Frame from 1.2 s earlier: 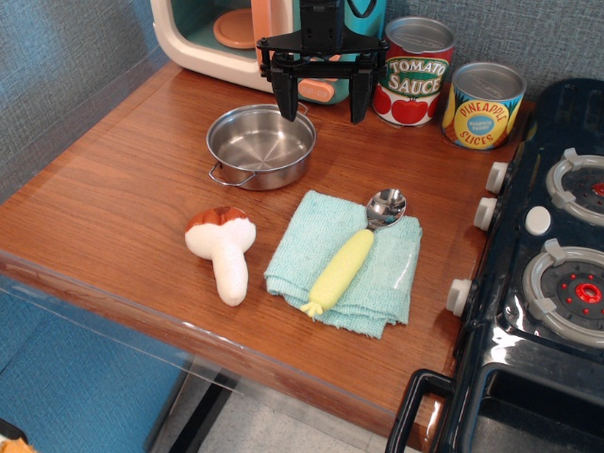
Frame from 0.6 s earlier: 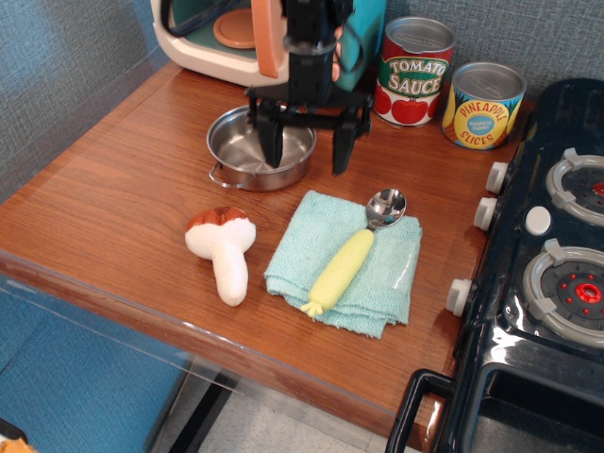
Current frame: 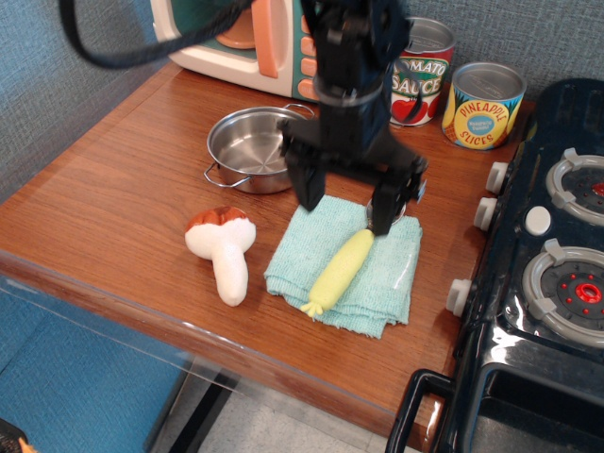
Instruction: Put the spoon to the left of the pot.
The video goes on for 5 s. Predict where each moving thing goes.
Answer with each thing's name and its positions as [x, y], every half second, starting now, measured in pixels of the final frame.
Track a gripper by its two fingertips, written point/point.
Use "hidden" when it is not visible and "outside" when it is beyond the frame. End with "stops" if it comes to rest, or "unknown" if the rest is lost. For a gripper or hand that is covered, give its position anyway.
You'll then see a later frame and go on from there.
spoon with yellow-green handle: [354, 252] [354, 252] [354, 253] [355, 256] [356, 258] [355, 257] [353, 249] [327, 203] [253, 136] [196, 125] [159, 130]
black robot gripper: [309, 210]/[380, 234] [304, 257]/[369, 283] [309, 282]/[356, 304] [309, 282]/[358, 305] [306, 278]/[364, 305] [316, 275]/[359, 296] [321, 267]/[354, 282] [296, 220]/[329, 232] [225, 147]/[257, 155] [170, 135]/[195, 145] [133, 141]/[156, 149]

